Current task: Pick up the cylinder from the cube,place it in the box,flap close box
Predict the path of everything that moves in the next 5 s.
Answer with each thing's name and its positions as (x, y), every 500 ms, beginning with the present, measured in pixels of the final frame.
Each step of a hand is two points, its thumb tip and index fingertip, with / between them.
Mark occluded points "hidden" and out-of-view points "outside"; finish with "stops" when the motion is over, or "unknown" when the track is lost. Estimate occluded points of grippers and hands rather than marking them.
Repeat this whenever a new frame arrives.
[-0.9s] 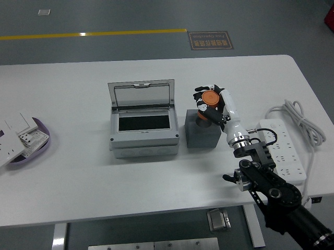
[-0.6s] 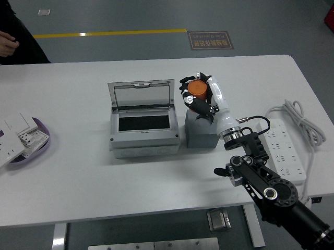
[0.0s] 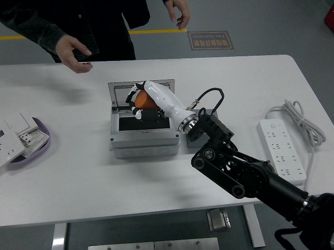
orange cylinder: (150, 102) (149, 112) (151, 120) (151, 121) (152, 125) stops
transparent hinged box lid: (142, 94) (142, 94) (142, 94) (142, 94) (142, 94) (142, 95) (142, 97) (144, 111) (145, 119) stops
white and black robot hand: (133, 107)/(127, 102) (134, 121)/(129, 114) (138, 128)/(129, 118) (135, 127)/(126, 115) (119, 123)/(111, 109) (130, 91)/(127, 70) (143, 94)/(139, 75) (148, 113)/(142, 96) (160, 107)/(154, 92) (199, 87)/(197, 67) (251, 84)/(255, 59)
human hand on the left: (90, 54)/(92, 66) (116, 78)/(108, 100) (124, 82)/(112, 107) (125, 82)/(112, 107) (126, 82)/(110, 106) (127, 81)/(111, 107) (127, 82)/(111, 108) (127, 87)/(113, 112) (94, 62)/(90, 82) outside outside
human hand on the right: (173, 21)/(180, 28) (163, 72)/(177, 90) (159, 82)/(177, 103) (159, 82)/(176, 104) (159, 81)/(176, 105) (159, 81)/(176, 105) (159, 81)/(177, 104) (160, 87)/(180, 102) (149, 75)/(161, 83) outside outside

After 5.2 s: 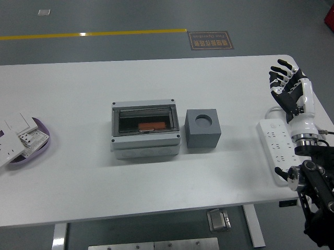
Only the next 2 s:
white and black robot hand: (272, 87)/(278, 61) (280, 81)/(288, 55) (279, 77)/(287, 52) (273, 79)/(281, 55) (272, 80)/(280, 56)

